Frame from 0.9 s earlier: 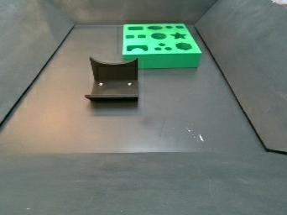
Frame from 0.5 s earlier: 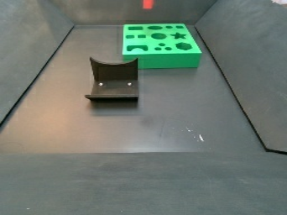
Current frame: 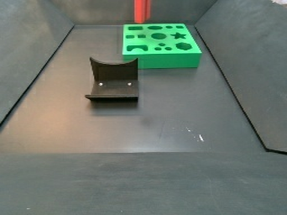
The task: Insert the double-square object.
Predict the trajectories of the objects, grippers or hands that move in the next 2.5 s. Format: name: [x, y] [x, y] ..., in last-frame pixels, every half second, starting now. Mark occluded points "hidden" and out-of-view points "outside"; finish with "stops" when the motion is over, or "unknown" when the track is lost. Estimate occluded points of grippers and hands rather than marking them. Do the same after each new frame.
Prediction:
red double-square peg: [142, 10] [139, 10] [137, 12] [136, 13] [135, 15] [135, 16]

